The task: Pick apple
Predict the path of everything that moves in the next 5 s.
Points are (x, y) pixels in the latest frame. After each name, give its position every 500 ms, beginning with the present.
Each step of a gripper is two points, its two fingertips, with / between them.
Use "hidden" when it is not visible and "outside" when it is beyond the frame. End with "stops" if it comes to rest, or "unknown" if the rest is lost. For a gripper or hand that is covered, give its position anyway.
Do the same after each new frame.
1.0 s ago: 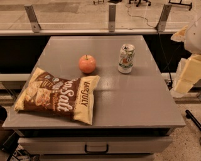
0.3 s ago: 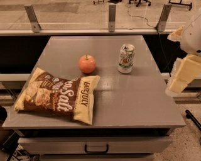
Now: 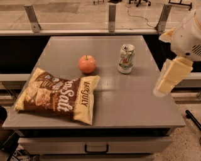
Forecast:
robot gripper: (158, 94)/(160, 38) (133, 94)/(146, 41) (110, 90)/(133, 45) (103, 82)/(128, 44) (95, 74)/(122, 43) (89, 70)/(115, 43) (83, 67)/(107, 42) (79, 66)/(102, 43) (80, 67)/(102, 47) (73, 71)/(94, 52) (72, 72)/(91, 55)

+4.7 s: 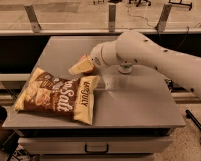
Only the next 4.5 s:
red apple: (87, 64) (87, 64) (87, 63) (87, 63) (87, 63) (87, 63) (86, 61) (89, 55) (93, 46) (95, 38)
robot gripper: (71, 72)/(92, 53) (73, 71)/(90, 55) (75, 71)/(88, 57) (76, 70)/(86, 59) (77, 70)/(85, 59) (77, 69)/(85, 58) (77, 68)/(85, 57) (80, 62)/(88, 50) (83, 54)/(91, 42) (86, 47)/(94, 34)

